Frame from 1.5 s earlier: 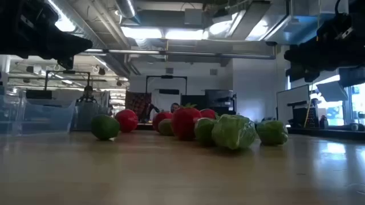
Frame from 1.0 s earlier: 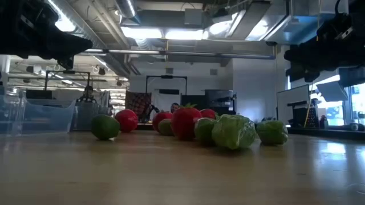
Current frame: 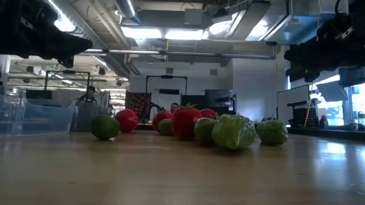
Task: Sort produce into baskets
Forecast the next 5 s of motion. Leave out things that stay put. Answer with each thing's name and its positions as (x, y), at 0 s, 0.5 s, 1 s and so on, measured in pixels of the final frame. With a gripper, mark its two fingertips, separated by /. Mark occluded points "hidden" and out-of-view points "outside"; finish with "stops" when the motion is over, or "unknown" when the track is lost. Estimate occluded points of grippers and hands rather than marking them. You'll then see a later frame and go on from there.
light green celery: (271, 132) (271, 132) (271, 132) (271, 132) (271, 132) (271, 132) (270, 132) (281, 130) (286, 131) (259, 74) (228, 46)
robot's left gripper: (91, 43)/(91, 43) (93, 29)/(93, 28) (92, 19)/(91, 18) (93, 20)/(93, 19) (94, 24)/(94, 24) (94, 26)/(94, 25) (94, 26)/(94, 25) (94, 26)/(94, 25) (95, 30)/(95, 28) (94, 30)/(93, 17) (108, 19)/(111, 8)
robot's right gripper: (286, 55)/(285, 57) (281, 52)/(280, 54) (280, 55)/(280, 57) (275, 65)/(277, 76) (256, 62)/(260, 73) (269, 92)/(276, 102) (264, 114)/(276, 123) (258, 133)/(270, 139) (268, 135)/(271, 137) (242, 73)/(243, 76) (211, 35)/(211, 39)

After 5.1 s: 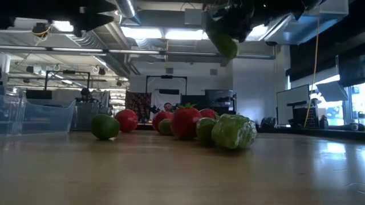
light green celery: (221, 40) (207, 30) (192, 19) (179, 14) (170, 17) (166, 21) (153, 34) (138, 49) (123, 64) (107, 73) (95, 82)
robot's left gripper: (116, 19)/(118, 8) (157, 29)/(159, 17) (173, 29)/(175, 15) (175, 15)/outside (178, 19)/(176, 3) (177, 18)/(177, 9) (173, 45)/(175, 37) (155, 82)/(159, 79) (125, 79)/(129, 79) (100, 82)/(106, 83) (85, 95)/(91, 98)
robot's right gripper: (208, 31)/(209, 35) (181, 7)/(181, 14) outside/(172, 5) outside/(170, 1) outside outside/(158, 2) (202, 22)/(202, 35) (244, 98)/(251, 98) (260, 117)/(269, 115) (256, 115)/(266, 113) (255, 114)/(264, 113)

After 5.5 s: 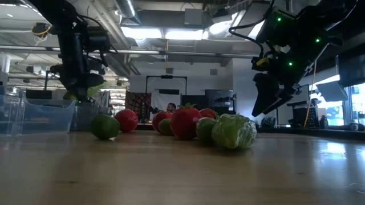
light green celery: (84, 91) (83, 93) (87, 122) stops
green cucumber: hidden hidden hidden hidden hidden (246, 130) (258, 130) (268, 127) (263, 114) (243, 90) (224, 66)
robot's left gripper: (77, 99)/(83, 102) (75, 101)/(83, 104) (83, 91)/(93, 93) (113, 74)/(120, 72) (121, 69)/(128, 64) (124, 66)/(131, 62) (124, 67)/(131, 62) (124, 66)/(130, 62) (131, 60)/(135, 56) (156, 50)/(159, 44) (179, 51)/(184, 42)
robot's right gripper: (255, 114)/(264, 113) (254, 113)/(264, 111) (248, 109)/(257, 108) (238, 91)/(240, 94) (231, 102)/(238, 104) (229, 120)/(243, 123) (244, 133)/(255, 132) (255, 137)/(259, 135) (252, 113)/(255, 113) (219, 74)/(223, 77) (208, 56)/(211, 61)

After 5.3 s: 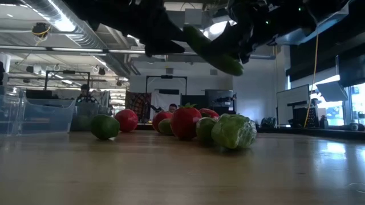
green cucumber: (212, 51) (208, 47) (203, 42) (198, 40) (177, 45) (144, 54) (104, 73) (87, 94) (85, 104) (89, 108) (88, 118)
robot's left gripper: (185, 49)/(189, 39) (193, 33)/(194, 18) (194, 26)/(195, 12) (194, 23)/(195, 15) (185, 24)/(186, 16) (142, 38)/(146, 35) (102, 63)/(109, 63) (89, 82)/(97, 83) (86, 88)/(97, 90) (100, 67)/(110, 68) (119, 66)/(124, 60)
robot's right gripper: (204, 54)/(206, 59) (199, 48)/(202, 53) (193, 40)/(196, 45) (192, 36)/(195, 42) (208, 37)/(211, 48) (249, 88)/(257, 90) (259, 111)/(269, 111) (261, 121)/(271, 119) (262, 122)/(271, 120) (259, 121)/(269, 119) (241, 109)/(247, 110)

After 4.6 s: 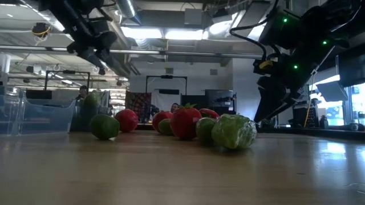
green cucumber: (90, 109) (87, 121) stops
green cucumber: (210, 131) (210, 131) (210, 131) (210, 131) (201, 130) (201, 129) (198, 106) (193, 76) (188, 46) (177, 45) (165, 44)
robot's left gripper: (105, 67)/(114, 66) (119, 68)/(125, 61) (135, 70)/(137, 62) (143, 82)/(147, 74) (142, 82)/(147, 73) (144, 81)/(148, 71) (154, 71)/(156, 63) (164, 54)/(165, 43) (170, 41)/(170, 30) (171, 36)/(171, 29) (161, 35)/(162, 30)
robot's right gripper: (256, 120)/(266, 118) (240, 108)/(246, 110) (234, 95)/(233, 101) (222, 105)/(219, 106) (216, 120)/(206, 120) (220, 131)/(212, 133) (222, 112)/(220, 113) (213, 81)/(213, 84) (199, 55)/(200, 60) (197, 52)/(197, 57) (225, 57)/(224, 70)

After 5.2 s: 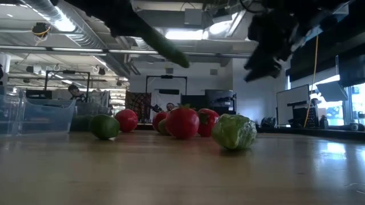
green cucumber: (160, 43) (128, 57) (99, 75) (87, 92) (83, 102) (86, 117) stops
robot's left gripper: (149, 35)/(151, 31) (117, 45)/(122, 44) (92, 64)/(99, 66) (83, 82)/(90, 86) (80, 87)/(90, 91) (87, 84)/(97, 89) (125, 71)/(131, 67) (133, 76)/(136, 70) (130, 93)/(130, 89) (128, 99)/(130, 95) (114, 106)/(113, 100)
robot's right gripper: (246, 69)/(247, 81) (274, 110)/(280, 113) (271, 115)/(278, 119) (270, 115)/(277, 119) (270, 115)/(277, 119) (270, 115)/(277, 119) (270, 115)/(277, 118) (262, 109)/(267, 113) (262, 109)/(267, 112) (252, 100)/(255, 104) (249, 98)/(253, 101)

